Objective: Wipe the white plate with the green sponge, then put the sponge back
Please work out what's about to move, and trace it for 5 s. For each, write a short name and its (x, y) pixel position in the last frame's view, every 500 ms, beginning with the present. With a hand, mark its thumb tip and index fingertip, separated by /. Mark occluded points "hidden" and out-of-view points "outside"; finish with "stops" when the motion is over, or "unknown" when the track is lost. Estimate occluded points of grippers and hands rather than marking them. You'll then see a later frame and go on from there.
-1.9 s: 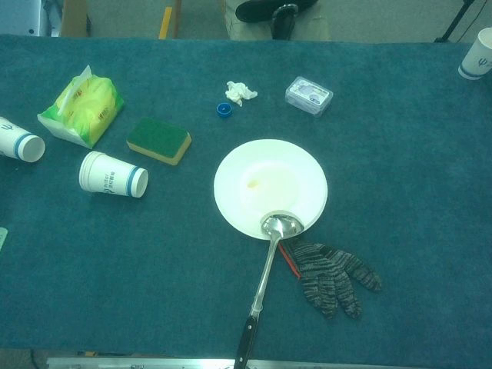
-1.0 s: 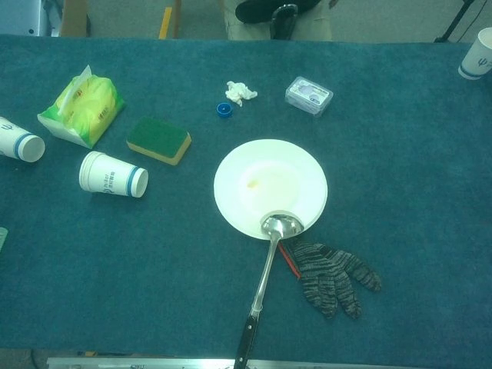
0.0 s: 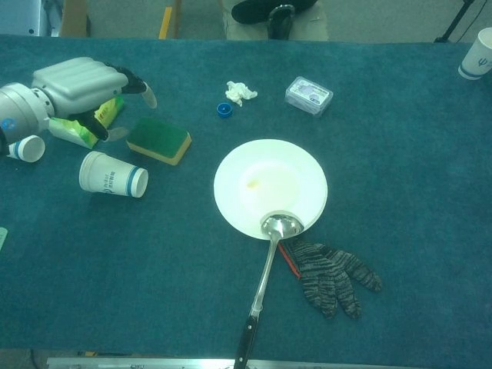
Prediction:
green and yellow sponge: (159, 141) (159, 141) (156, 140) (157, 141) (160, 143) (161, 141) (175, 136) (213, 143) (241, 152) (239, 154) (239, 162)
silver robot hand: (126, 131)/(154, 105) (136, 141)/(165, 110) (137, 147)/(166, 115) (130, 148)/(159, 116) (130, 149)/(160, 119) (136, 147)/(162, 120) (150, 140)/(178, 113) (187, 145)/(219, 118) (215, 153)/(248, 127) (214, 153)/(247, 130) (216, 159)/(249, 139)

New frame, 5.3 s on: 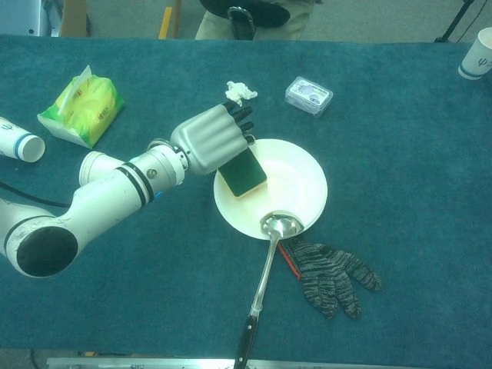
green and yellow sponge: (239, 167) (241, 161) (241, 163) (241, 174) (241, 164) (245, 174) (251, 166) (250, 172) (252, 174) (244, 161) (203, 134)
silver robot hand: (217, 162)/(251, 144) (220, 157)/(254, 138) (220, 159)/(254, 143) (219, 171)/(256, 153) (219, 161)/(255, 144) (223, 171)/(260, 154) (229, 162)/(267, 148) (228, 168)/(265, 153) (229, 170)/(266, 154) (221, 158)/(258, 140) (180, 131)/(215, 105)

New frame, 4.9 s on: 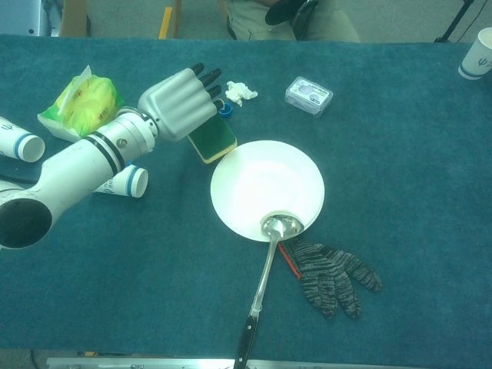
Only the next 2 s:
green and yellow sponge: (209, 134) (181, 133) stops
silver robot hand: (186, 131)/(220, 108) (155, 131)/(198, 96) (127, 123)/(169, 78) (68, 117)/(90, 71) (0, 111)/(8, 68)

